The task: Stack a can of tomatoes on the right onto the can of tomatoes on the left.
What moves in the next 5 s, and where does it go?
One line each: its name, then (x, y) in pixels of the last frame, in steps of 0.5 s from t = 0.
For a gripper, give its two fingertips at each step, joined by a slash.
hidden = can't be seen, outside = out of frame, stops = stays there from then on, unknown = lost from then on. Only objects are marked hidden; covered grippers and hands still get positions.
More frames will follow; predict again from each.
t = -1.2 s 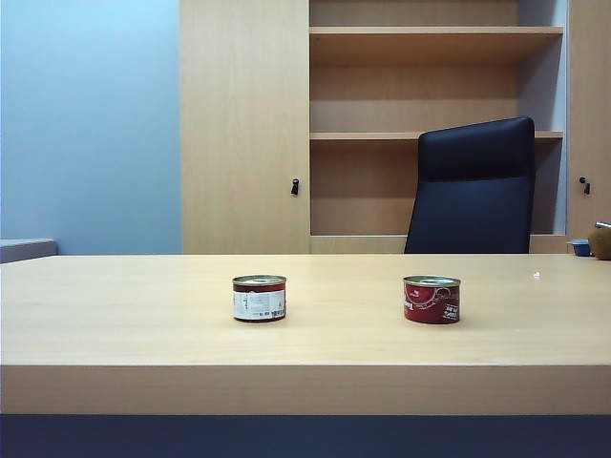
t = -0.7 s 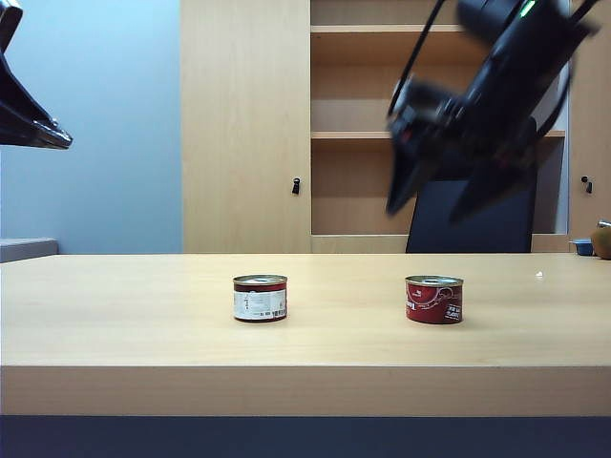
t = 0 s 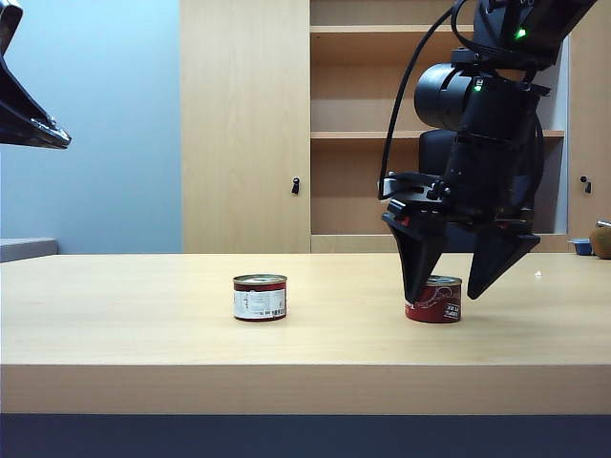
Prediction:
red tomato can: (432, 300) (361, 234) (296, 222) (262, 253) (260, 263) stops
robot's left gripper: (70, 150)/(70, 150) (77, 140)/(77, 140) (78, 136)/(78, 136) (69, 137)/(69, 137) (70, 133)/(70, 133) (66, 108)/(66, 108) outside outside outside outside outside
robot's right gripper: (412, 303)/(471, 298) (366, 262)/(402, 263) (249, 227)/(285, 224) (240, 255)/(283, 248) (218, 201)/(273, 196) outside outside outside outside outside outside

